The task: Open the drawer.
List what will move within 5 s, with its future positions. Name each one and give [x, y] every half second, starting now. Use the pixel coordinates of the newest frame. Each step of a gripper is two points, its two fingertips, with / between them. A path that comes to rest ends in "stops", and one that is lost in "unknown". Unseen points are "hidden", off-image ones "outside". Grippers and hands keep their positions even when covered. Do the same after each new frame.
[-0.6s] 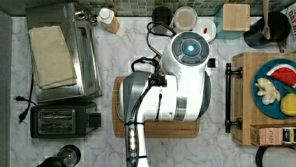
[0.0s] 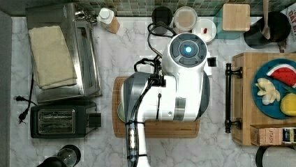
wooden drawer with black handle: [265, 98] [265, 98] [265, 98] [265, 98] [265, 98] [265, 98] [265, 98] [265, 98] [265, 98] [262, 98] [251, 98]
gripper: [181, 83]/[163, 67] [190, 82]/[167, 75] [210, 87]/[188, 85] [236, 94]/[214, 91] [246, 97]/[224, 97] [239, 101]/[218, 101] [236, 97]/[216, 97] [232, 100]/[213, 100] [231, 100]/[212, 100] [227, 100]/[209, 99] [216, 99]/[197, 97]

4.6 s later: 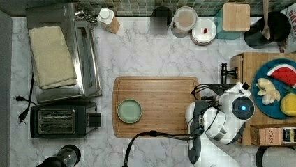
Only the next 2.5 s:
wooden drawer with black handle: [261, 98] [248, 98] [236, 98] [224, 97] [220, 97] [218, 97]
gripper: [226, 99]/[208, 99] [212, 99]/[193, 96] [195, 98]/[177, 97] [187, 99]/[169, 98] [182, 98]/[164, 95] [182, 98]/[164, 95]

